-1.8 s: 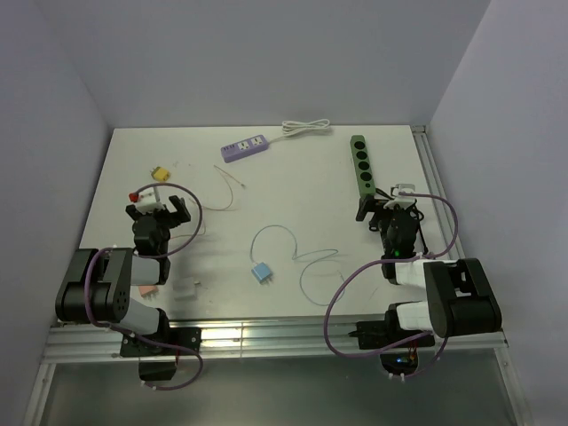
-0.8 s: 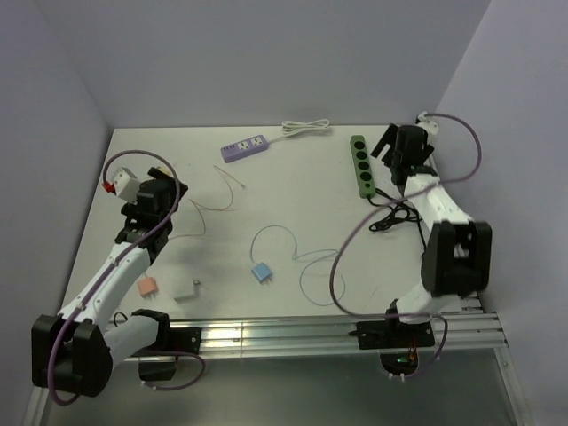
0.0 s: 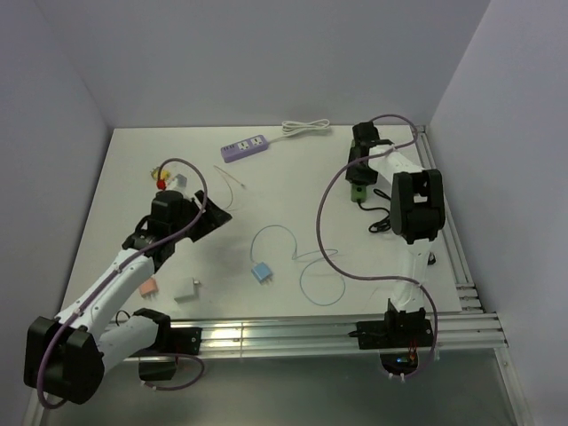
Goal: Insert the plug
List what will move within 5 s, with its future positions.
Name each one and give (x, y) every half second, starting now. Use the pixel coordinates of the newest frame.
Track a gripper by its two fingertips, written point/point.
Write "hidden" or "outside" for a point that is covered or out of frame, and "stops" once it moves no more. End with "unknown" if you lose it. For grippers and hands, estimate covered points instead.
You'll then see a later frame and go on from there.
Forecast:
green power strip: (359, 170) (314, 206) (308, 218) (304, 225) stops
blue charger with cable: (262, 272) (262, 272) (264, 271) (270, 270) (279, 271) (279, 276) (272, 299) (269, 308) (269, 308) hidden hidden
robot's left gripper: (214, 226)/(230, 217) (239, 262)/(257, 254) (259, 261)/(264, 259) (270, 253)/(270, 253) (291, 253)/(291, 253) (294, 259)/(294, 259) (254, 210)/(275, 214) (235, 229)/(263, 227) (250, 282)/(267, 285) (248, 305)/(276, 313) (266, 302)/(275, 305)
robot's right gripper: (351, 183)/(365, 185) (311, 221)/(326, 220) (305, 238)/(334, 235) (298, 248)/(321, 239) (289, 271)/(293, 257) (280, 276)/(281, 268) (289, 251)/(289, 251) (298, 234)/(305, 233) (313, 231)/(331, 230) (314, 237)/(332, 235) (313, 242)/(331, 240)

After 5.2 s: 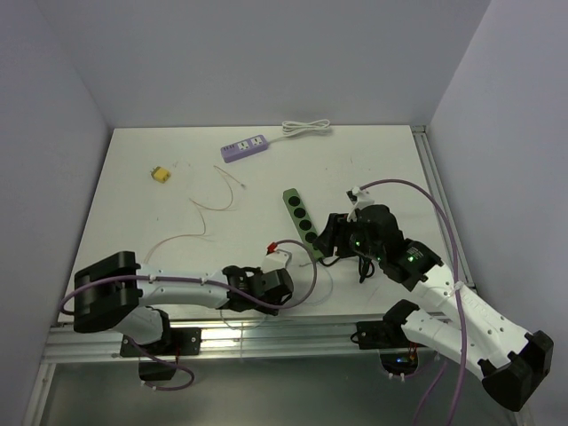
blue charger with cable: hidden (280, 227) (278, 219) (277, 212) (271, 210) (269, 214) (267, 211) (267, 206) (285, 193) hidden (297, 189)
robot's left gripper: (266, 299)/(277, 304) (272, 232)/(281, 229) (280, 217)/(283, 207) (278, 212)/(280, 201) (270, 210)/(272, 199) (268, 217)/(271, 206) (265, 212)/(268, 201) (265, 209)/(266, 197) (243, 215)/(251, 189) (200, 211)/(216, 190) (207, 218)/(226, 202)
robot's right gripper: (314, 242)/(331, 240) (305, 245)/(320, 242) (292, 235)/(305, 227) (271, 226)/(288, 219) (286, 213)/(309, 208) (261, 205)/(282, 199) (264, 218)/(283, 210) (260, 210)/(266, 208) (278, 204)/(288, 202) (293, 195)/(301, 192) (293, 196)/(300, 191)

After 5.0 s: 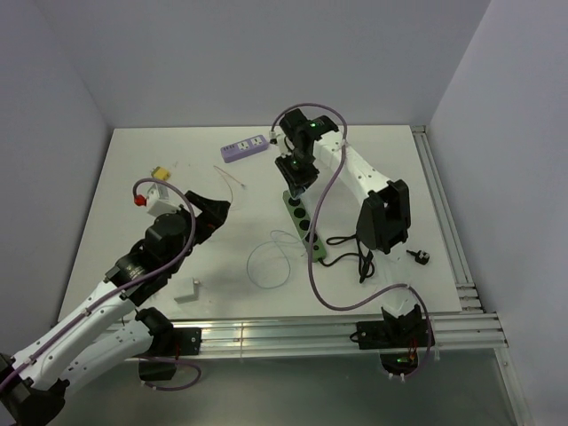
robot's right gripper: (294, 196)/(302, 192) (300, 204)/(308, 201) (298, 202)/(306, 199) (296, 199)/(304, 196) (296, 200)/(303, 197) (296, 202)/(304, 199) (296, 201)/(304, 199) (295, 199)/(303, 197) (295, 201)/(304, 199) (290, 203)/(306, 199) (292, 187)/(320, 181)

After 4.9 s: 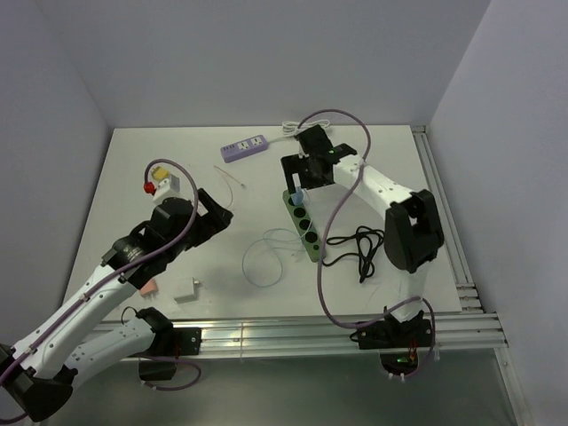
yellow plug adapter: (161, 175) hidden (161, 175) (160, 175) (158, 173) (158, 174) (159, 176) (184, 184) (216, 196) (245, 213) (258, 214)
robot's left gripper: (204, 229)/(230, 213) (167, 200)/(190, 176) (152, 182)/(168, 164) (148, 197)/(163, 178) (148, 177)/(163, 158) (148, 180)/(164, 164) (154, 176)/(159, 171) (158, 180)/(165, 171) (223, 204)/(226, 192) (246, 221)/(246, 209) (253, 222)/(253, 209)
robot's right gripper: (291, 191)/(318, 185) (302, 195)/(331, 194) (300, 221)/(329, 216) (303, 228)/(332, 222) (303, 228)/(332, 223) (304, 231)/(333, 225) (305, 230)/(333, 226) (308, 229)/(335, 224) (271, 224)/(295, 215) (244, 223)/(265, 214) (246, 216)/(256, 213)

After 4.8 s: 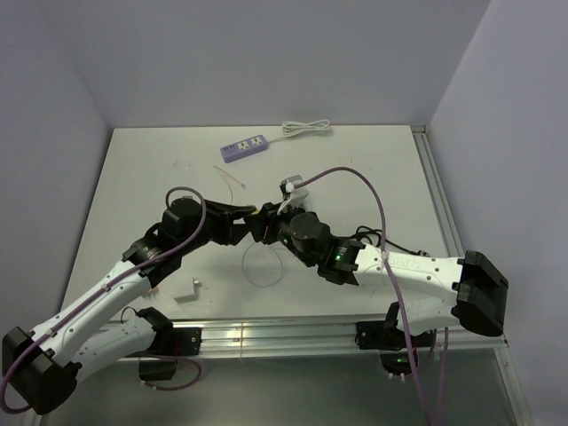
yellow plug adapter: (253, 214) (269, 214) (306, 201) hidden hidden (333, 210) (315, 207) (303, 208) stops
robot's left gripper: (253, 222)/(254, 210) (255, 227)/(257, 201) (242, 223)/(257, 211) (277, 234)/(306, 243) (295, 217)/(320, 230) (282, 219)/(282, 220) (271, 213)/(271, 213) stops
robot's right gripper: (244, 217)/(256, 213) (250, 215)/(260, 213) (308, 200)/(318, 200) (341, 200)/(351, 201) (347, 213)/(356, 214) (332, 210)/(341, 210) (309, 207)/(318, 205) (298, 205)/(306, 203) (298, 207)/(306, 204) stops

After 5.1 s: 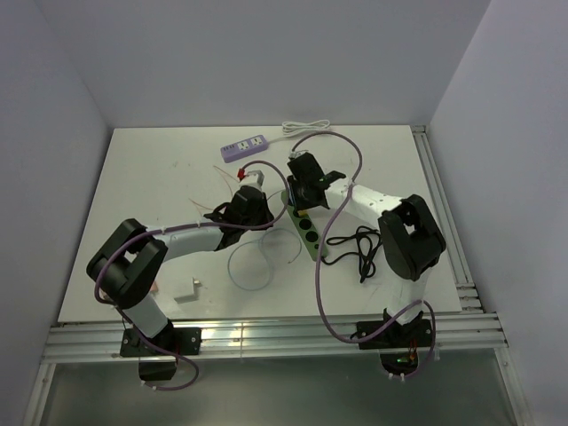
robot's left gripper: (272, 217)/(272, 217) (275, 219)/(275, 219) (276, 214)/(276, 214) (274, 212)/(275, 212) (270, 209)/(272, 209) (264, 204)/(274, 203) (258, 205)/(283, 201) (241, 210)/(266, 206) (201, 257)/(221, 231) (184, 295)/(192, 263) (183, 297)/(190, 269)
robot's right gripper: (298, 211)/(306, 209) (296, 211)/(305, 210) (296, 211)/(305, 210) (295, 210)/(305, 210) (294, 207)/(305, 208) (289, 231)/(310, 229) (291, 222)/(315, 220) (308, 221)/(336, 222) (316, 222)/(346, 224) (314, 232)/(343, 232) (315, 233)/(344, 233)

